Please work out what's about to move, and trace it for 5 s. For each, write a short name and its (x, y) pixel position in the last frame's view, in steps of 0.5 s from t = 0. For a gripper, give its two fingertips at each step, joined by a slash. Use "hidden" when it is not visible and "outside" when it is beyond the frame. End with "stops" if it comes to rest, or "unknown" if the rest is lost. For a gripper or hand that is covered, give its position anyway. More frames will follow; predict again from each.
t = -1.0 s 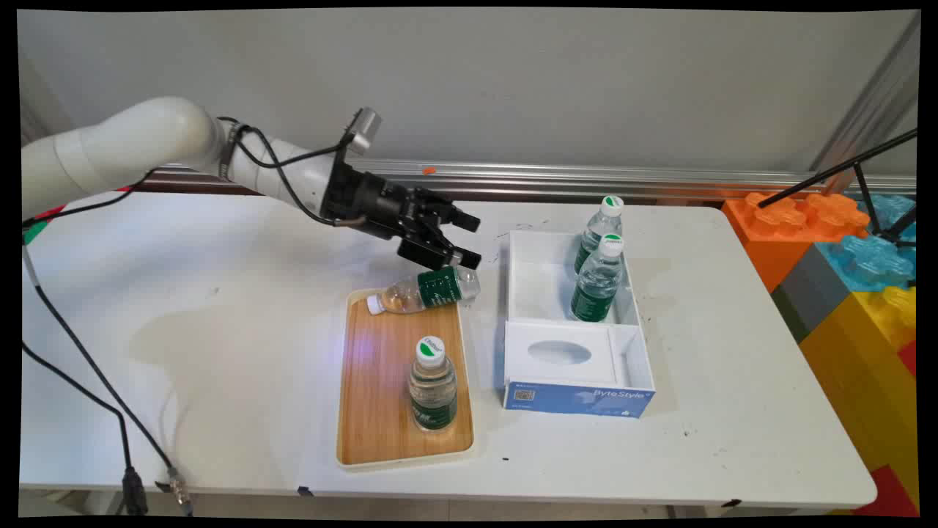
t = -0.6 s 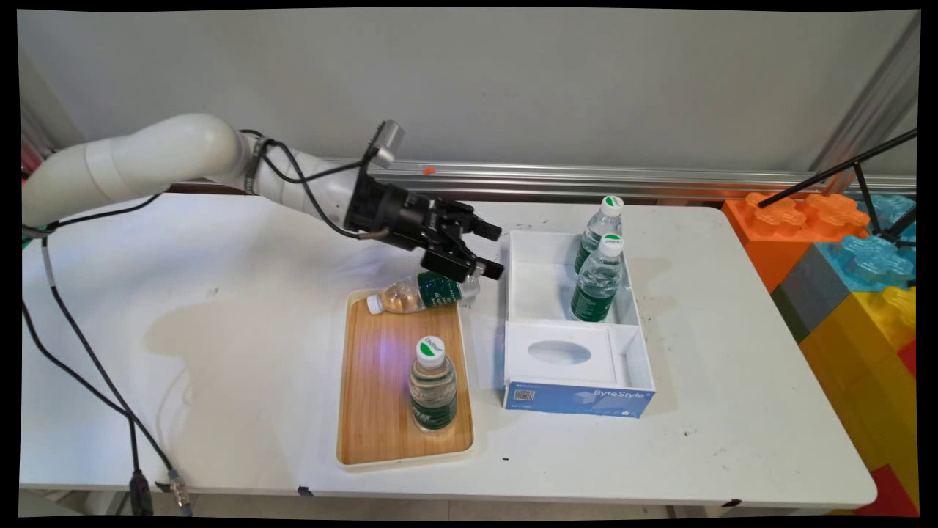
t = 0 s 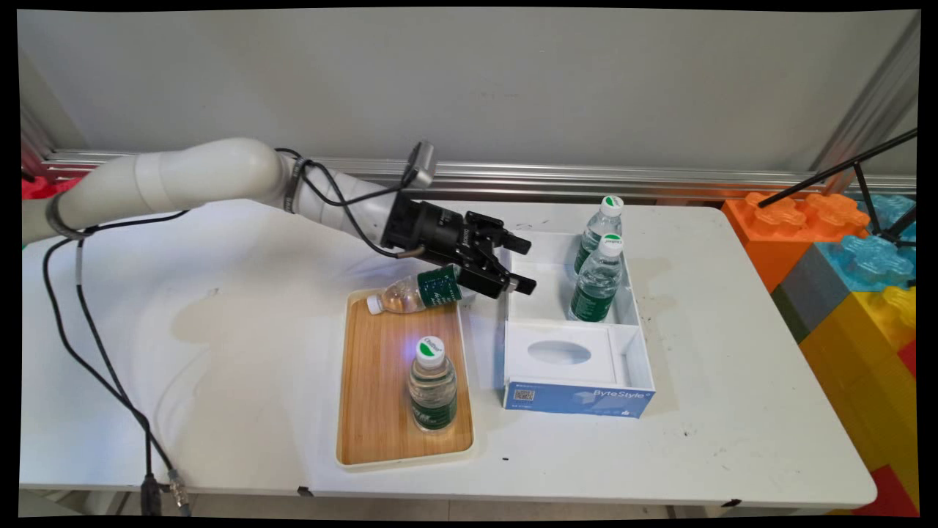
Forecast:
water bottle with green label: (598, 282) (598, 282) (598, 282) (602, 283) (606, 284) (607, 283) (607, 280) (609, 278) (609, 276) (605, 268) (592, 252)
black two-finger gripper: (529, 248)/(533, 287) (550, 252)/(557, 292) (572, 254)/(580, 293) (588, 259)/(598, 298) (595, 262)/(607, 301) (601, 263)/(613, 302) (605, 263)/(617, 301) (611, 260)/(621, 294) (617, 259)/(623, 285) (614, 249)/(620, 276) (602, 231)/(607, 259)

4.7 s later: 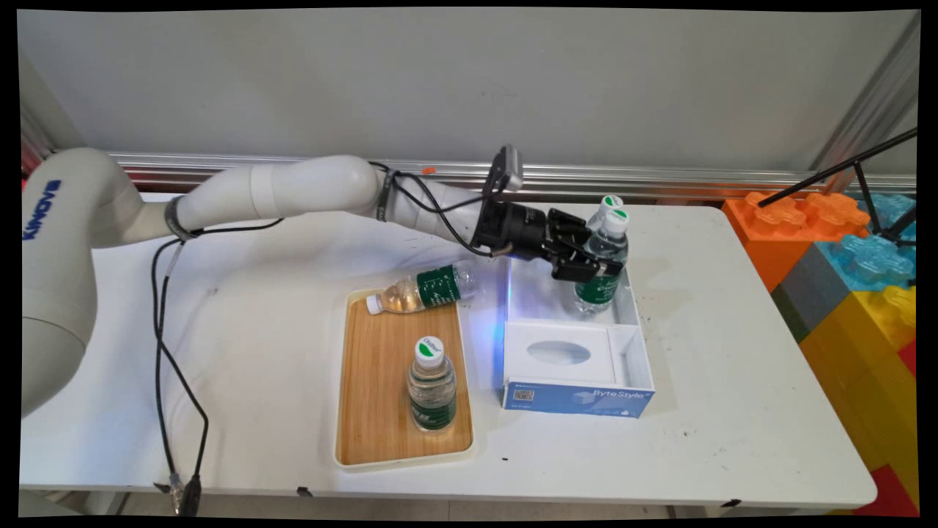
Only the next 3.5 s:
water bottle with green label: (604, 263) (582, 243) (552, 228) (501, 233) (454, 253) (430, 278) (427, 295) (435, 301)
black two-finger gripper: (613, 242)/(619, 270) (593, 222)/(597, 250) (565, 206)/(567, 234) (514, 209)/(513, 239) (468, 228)/(465, 259) (444, 254)/(440, 285) (441, 271)/(438, 302) (449, 277)/(446, 307)

